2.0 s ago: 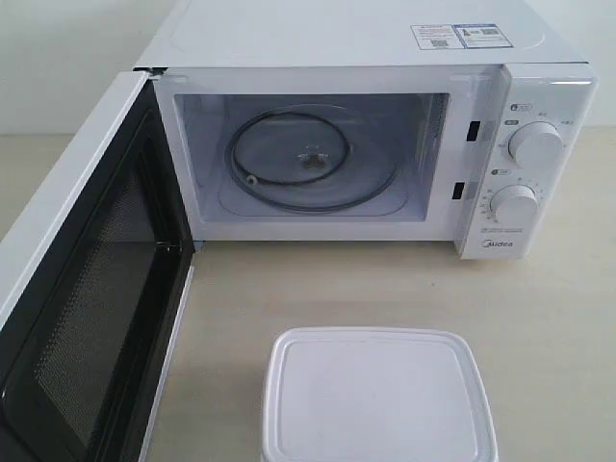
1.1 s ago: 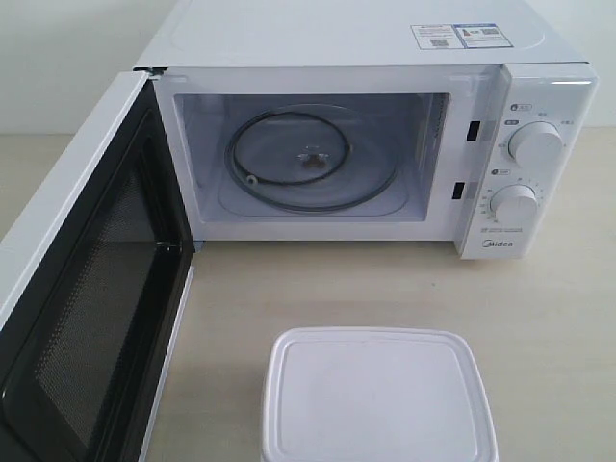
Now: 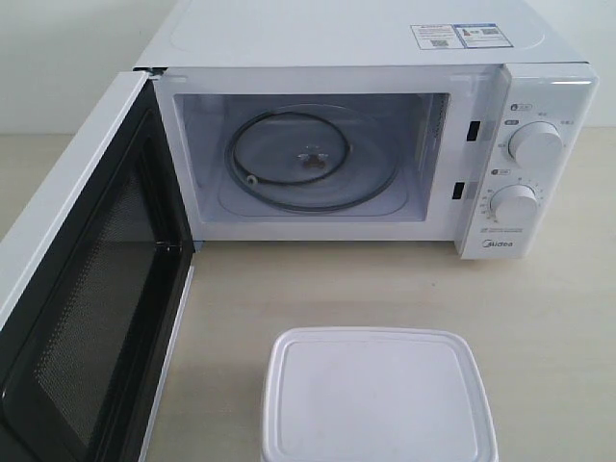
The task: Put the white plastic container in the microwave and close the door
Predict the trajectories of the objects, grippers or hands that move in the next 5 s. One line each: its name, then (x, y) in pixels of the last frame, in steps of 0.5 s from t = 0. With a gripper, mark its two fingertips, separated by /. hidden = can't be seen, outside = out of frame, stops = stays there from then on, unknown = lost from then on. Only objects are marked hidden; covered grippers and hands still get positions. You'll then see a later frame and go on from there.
robot's right gripper: outside outside outside outside outside outside outside outside (530, 222)/(530, 222) (514, 305)/(514, 305) (486, 338)/(486, 338)

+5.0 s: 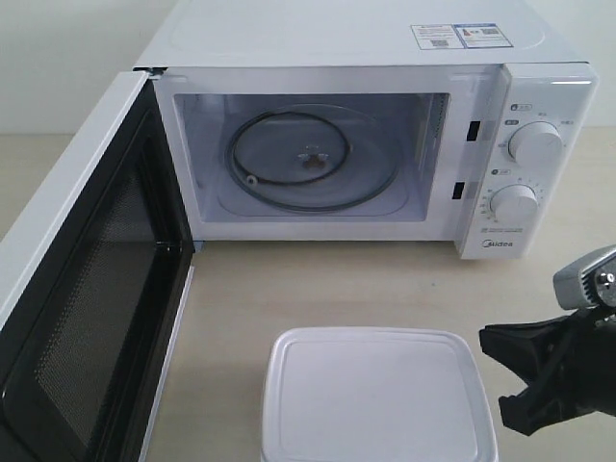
white plastic container: (378, 406) (378, 406) (371, 405) (346, 398) (346, 398) (346, 398) (346, 398) (325, 394) (307, 382) (287, 369) (278, 361)
robot's right gripper: (486, 338)/(486, 338) (493, 367)/(493, 367) (465, 371)/(465, 371) (416, 310)/(416, 310) (445, 335)/(445, 335) (432, 440)/(433, 440) (483, 459)/(483, 459) (454, 456)/(454, 456) (411, 397)/(411, 397) (382, 351)/(382, 351) (362, 304)/(362, 304)

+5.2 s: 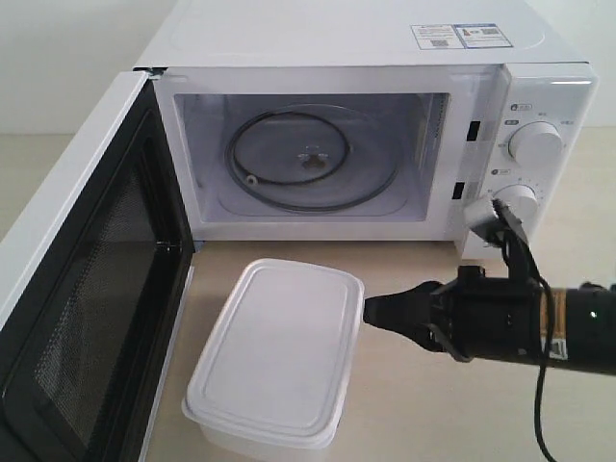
white plastic container: (275, 359) (275, 359) (275, 359) (272, 357) (266, 358) (260, 361) (268, 343) (288, 288) (292, 232) (297, 176) (311, 156)
robot's right gripper: (366, 309)/(366, 309) (385, 366)/(385, 366) (363, 367)/(363, 367) (340, 363)/(359, 384) (319, 351)/(341, 369) (325, 361)/(332, 366) (332, 340)/(339, 345) (352, 291)/(358, 297) (368, 225)/(373, 233) (336, 181)/(338, 189) (331, 175)/(333, 183)

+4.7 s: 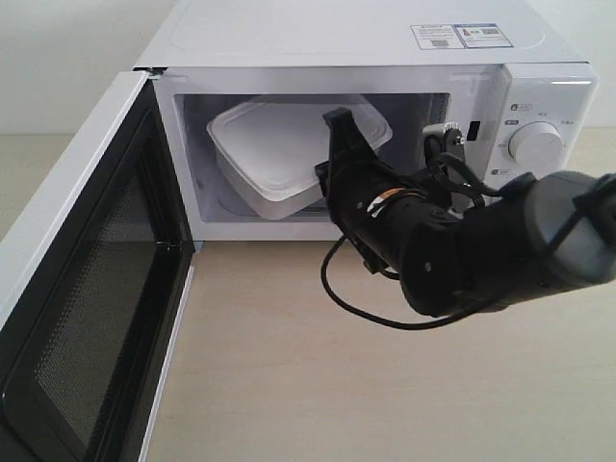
white plastic container: (298, 154) (319, 157) (321, 142) (316, 147) (317, 153) (320, 155) (320, 155) (320, 155) (321, 152) (324, 149) (324, 147)
robot's right gripper: (323, 168)/(325, 176) (338, 175)/(340, 183) (336, 150)/(338, 158) (332, 156)/(335, 164) (325, 136)/(340, 178) (299, 192)/(299, 192) (271, 240)/(271, 240) (271, 215)/(271, 215) (285, 189)/(286, 189) (284, 190)/(284, 190) (288, 216)/(289, 216)

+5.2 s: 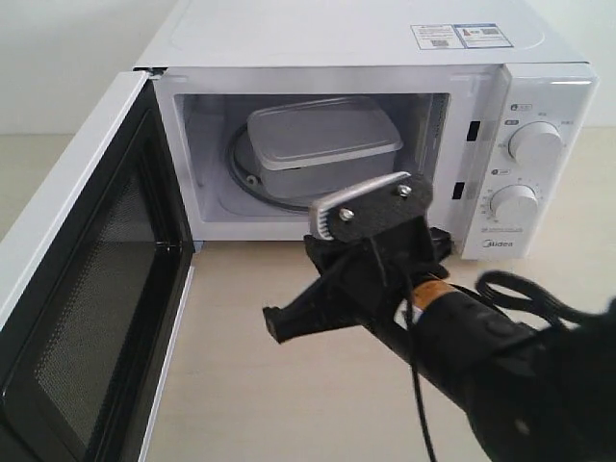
robot's right gripper: (312, 242)/(312, 242) (535, 219)/(536, 219) outside (612, 204)/(612, 204) (612, 204)/(612, 204) (612, 204)/(612, 204) (612, 204)/(612, 204) outside outside stops

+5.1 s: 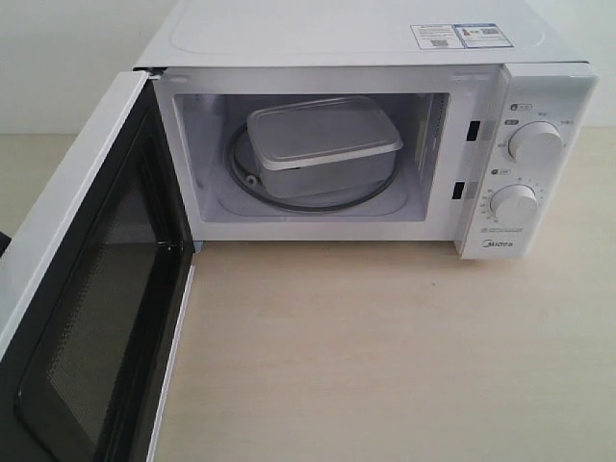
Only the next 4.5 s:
microwave door: (98, 296) (148, 300) (232, 285) (295, 252) (321, 202) (324, 182) (323, 173) stops
robot's left gripper: (2, 253)/(5, 254) (84, 252)/(87, 254) (173, 240)/(176, 241) (219, 195)/(222, 196) (240, 151)/(243, 152) (241, 133)/(244, 134) (240, 132)/(243, 133) (240, 131)/(243, 132) (235, 114)/(239, 115) (190, 139)/(194, 140)
robot's right gripper: outside outside outside outside (614, 166)/(614, 166) (526, 154)/(526, 154) (456, 199)/(456, 199) (400, 155)/(401, 155) (418, 129)/(418, 129) (429, 118)/(429, 118)

